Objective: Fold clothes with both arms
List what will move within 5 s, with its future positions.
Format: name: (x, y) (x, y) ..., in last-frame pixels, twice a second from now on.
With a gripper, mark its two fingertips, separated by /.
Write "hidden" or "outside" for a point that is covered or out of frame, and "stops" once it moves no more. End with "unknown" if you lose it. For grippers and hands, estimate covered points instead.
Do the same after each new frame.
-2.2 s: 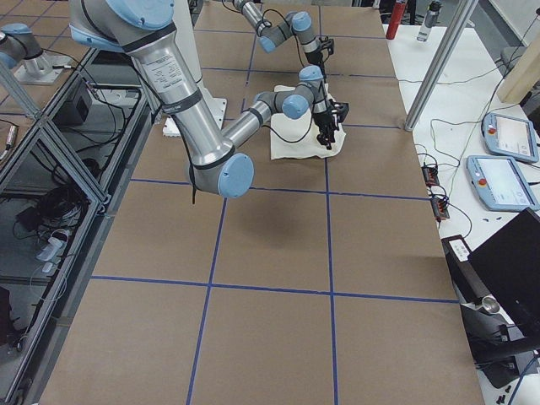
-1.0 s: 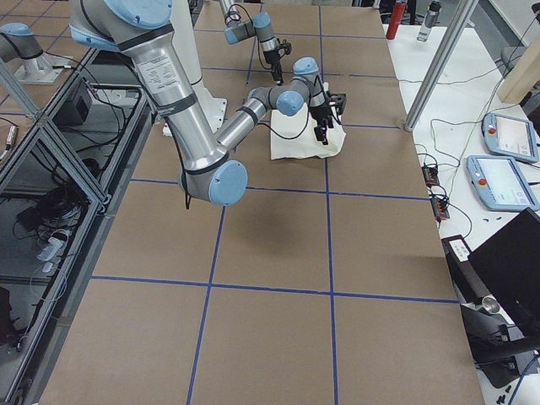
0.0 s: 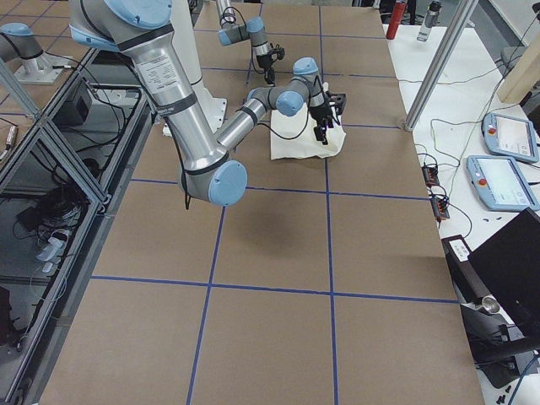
cream cloth garment: (305, 123) (311, 114) (316, 105) (324, 100) (332, 100) (332, 100) (332, 100) (332, 100) (332, 100) (332, 100) (326, 107)
robot's left gripper: (274, 90)/(274, 91) (287, 81)/(287, 81) (322, 65)/(322, 65) (359, 71)/(359, 71) (368, 67)/(367, 71) (360, 55)/(355, 64) (358, 54)/(354, 63) stops
robot's right gripper: (331, 129)/(326, 144) (330, 130)/(325, 145) (330, 129)/(324, 144) (327, 122)/(321, 137) (322, 116)/(316, 132) (329, 108)/(323, 122) (323, 113)/(318, 123) (321, 116)/(316, 124) (318, 118)/(315, 126) (317, 119)/(314, 125) (314, 120)/(314, 120)

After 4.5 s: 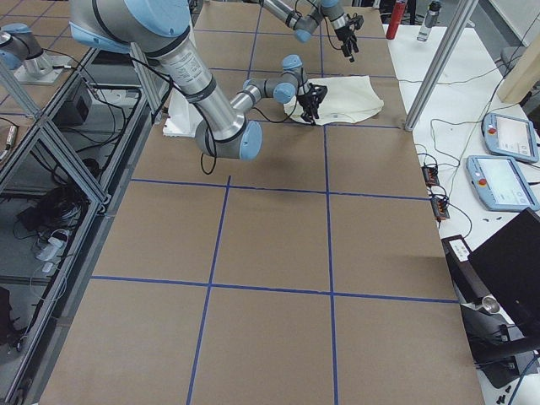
cream cloth garment: (332, 100) (326, 107) (319, 115) (315, 119) (313, 120) (312, 121) (312, 121) (312, 121) (309, 123) stops
robot's left gripper: (357, 53)/(352, 62) (356, 52)/(352, 61) (354, 51)/(350, 59) (351, 50)/(346, 58) (348, 52)/(343, 60) (347, 52)/(342, 60) (347, 52)/(342, 60) (347, 52)/(342, 60) (347, 52)/(342, 60) (347, 52)/(342, 60) (337, 55)/(333, 60)
robot's right gripper: (317, 119)/(314, 125) (314, 120)/(314, 120) (301, 130)/(300, 130) (286, 138)/(285, 140) (280, 119)/(280, 133) (268, 118)/(272, 129) (266, 123)/(268, 129) (268, 126)/(268, 126) (262, 133)/(262, 133) (256, 132)/(256, 135) (264, 106)/(263, 123)

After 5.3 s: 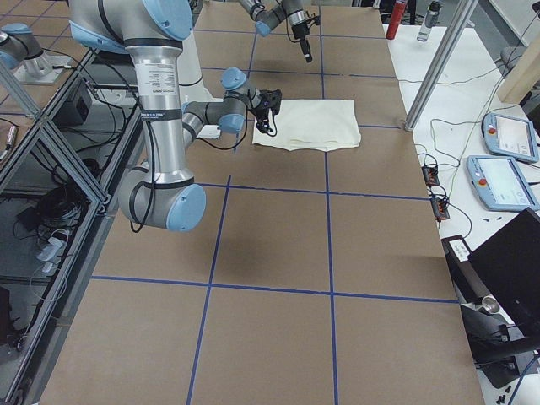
robot's left gripper: (312, 61)/(310, 63) (281, 76)/(282, 78) (264, 92)/(266, 97) (260, 97)/(264, 100) (259, 98)/(263, 101) stops
robot's right gripper: (275, 111)/(272, 130) (285, 117)/(277, 136) (286, 120)/(277, 139) (286, 120)/(277, 139) (286, 121)/(277, 139) (286, 121)/(277, 140) (287, 122)/(278, 141) (288, 122)/(279, 141) (285, 121)/(277, 137) (280, 123)/(271, 136) (277, 130)/(269, 142)

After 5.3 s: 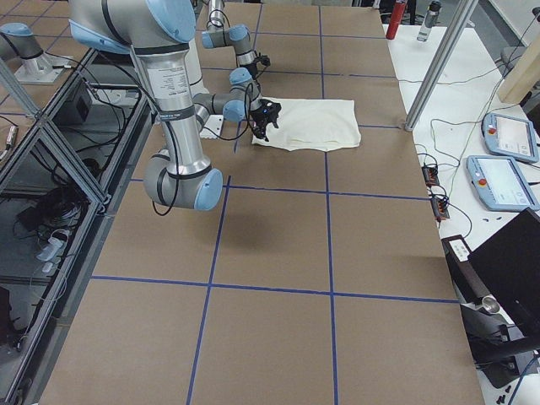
cream cloth garment: (307, 124) (307, 124) (307, 124) (308, 124) (309, 124) (304, 122) (298, 118) (291, 116) (286, 117) (280, 119) (283, 121)
robot's left gripper: (259, 101)/(259, 102) (259, 101)/(259, 102) (260, 101)/(260, 101) (259, 101)/(260, 101) (259, 101)/(260, 101) (259, 101)/(260, 101) (259, 93)/(259, 93) (251, 68)/(252, 68) (251, 65)/(251, 65) (275, 72)/(275, 72) (294, 84)/(294, 85)
robot's right gripper: (277, 129)/(268, 141) (268, 127)/(258, 138) (264, 128)/(254, 139) (266, 128)/(256, 139) (267, 128)/(260, 136) (266, 130)/(266, 131) (266, 117)/(266, 118) (247, 96)/(247, 97) (244, 100)/(243, 101) (267, 110)/(266, 110) (287, 122)/(286, 123)

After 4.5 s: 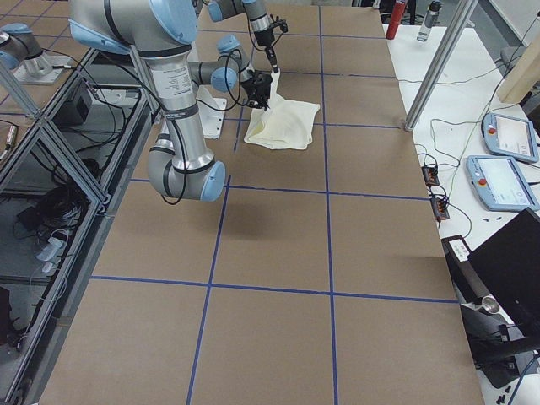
cream cloth garment: (280, 119) (283, 121) (285, 123) (286, 124) stops
robot's left gripper: (275, 72)/(275, 72) (294, 84)/(294, 85) (303, 95)/(303, 95) (304, 97)/(304, 98) (309, 89)/(309, 94) (314, 74)/(312, 83) stops
robot's right gripper: (267, 110)/(267, 111) (287, 122)/(286, 123) (293, 131)/(292, 132) (296, 132)/(295, 133) (302, 120)/(295, 132) (295, 115)/(288, 129) (294, 113)/(289, 128) (304, 119)/(298, 132) (302, 123)/(297, 134) (303, 128)/(302, 129) (315, 135)/(314, 135)

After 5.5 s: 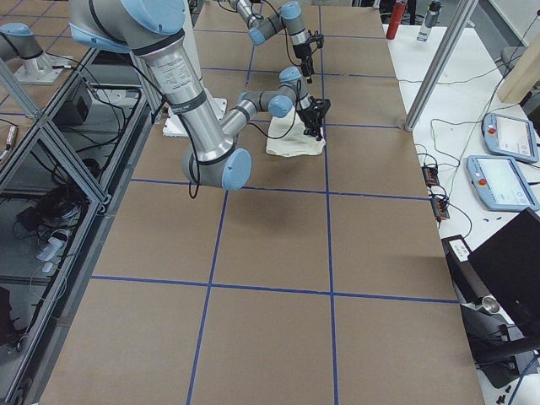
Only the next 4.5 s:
robot's left gripper: (312, 75)/(310, 83) (303, 84)/(301, 91) (287, 98)/(286, 103) (288, 100)/(288, 103) (290, 101)/(290, 101) (291, 100)/(291, 101) (291, 100)/(291, 104) (291, 102)/(291, 105) (288, 104)/(288, 104) (287, 102)/(287, 103)
robot's right gripper: (320, 139)/(320, 140) (328, 122)/(324, 134) (329, 115)/(324, 130) (328, 115)/(324, 131) (329, 116)/(324, 132) stops

